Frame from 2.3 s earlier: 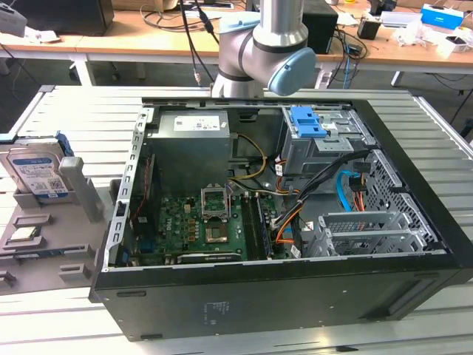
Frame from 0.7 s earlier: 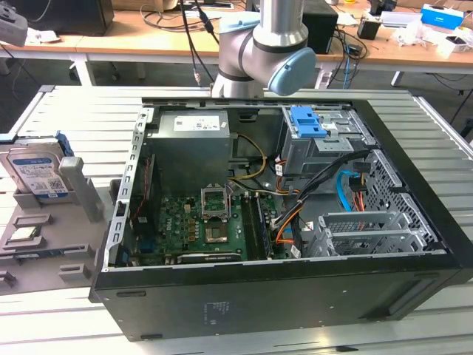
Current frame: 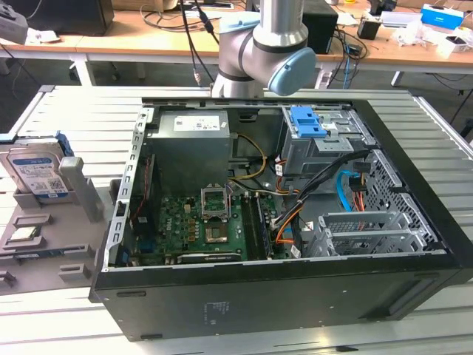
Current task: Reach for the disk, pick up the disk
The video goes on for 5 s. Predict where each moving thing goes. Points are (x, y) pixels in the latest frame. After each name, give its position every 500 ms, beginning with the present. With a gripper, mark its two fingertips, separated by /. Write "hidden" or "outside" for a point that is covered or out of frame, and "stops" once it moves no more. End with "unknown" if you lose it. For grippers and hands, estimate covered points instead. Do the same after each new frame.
gripper: outside outside outside outside outside (3, 120)/outside (8, 114)/outside (10, 117)/outside (13, 122)/(1, 137) (14, 125)/(3, 140) (16, 127)/(4, 143)

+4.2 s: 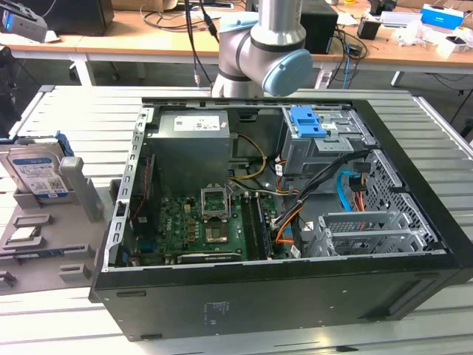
gripper: (13, 123)/(1, 138) (15, 125)/(3, 141) (16, 128)/(5, 144) (17, 129)/(6, 145) (18, 131)/(7, 146) (19, 132)/(7, 147) (19, 133)/(8, 148) (20, 134)/(9, 149) (21, 135)/(9, 150) stops

